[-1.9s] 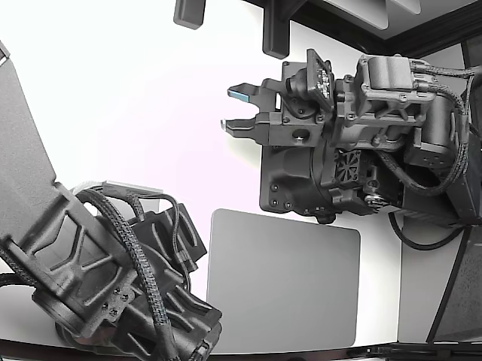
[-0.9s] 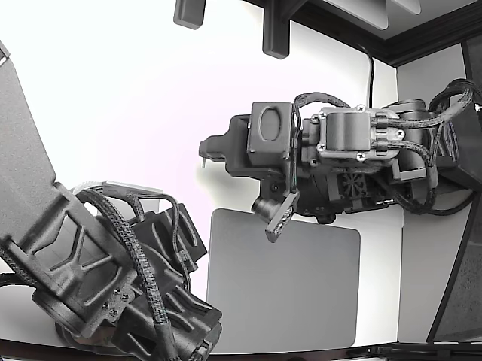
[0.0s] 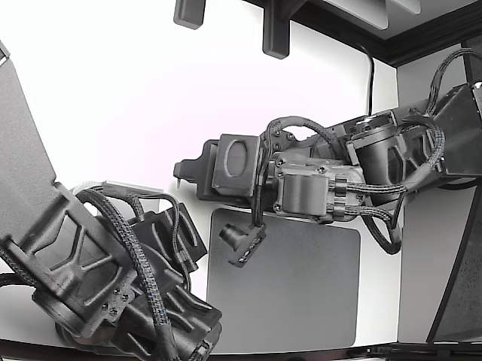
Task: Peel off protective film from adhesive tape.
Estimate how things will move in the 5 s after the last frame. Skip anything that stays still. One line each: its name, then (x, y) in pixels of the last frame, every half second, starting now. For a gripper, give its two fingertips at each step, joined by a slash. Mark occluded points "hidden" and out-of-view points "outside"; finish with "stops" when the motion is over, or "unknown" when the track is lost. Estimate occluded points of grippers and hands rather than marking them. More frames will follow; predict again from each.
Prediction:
right gripper: (175, 170)/(178, 177) (171, 176)/(175, 183) (169, 179)/(173, 185) stops

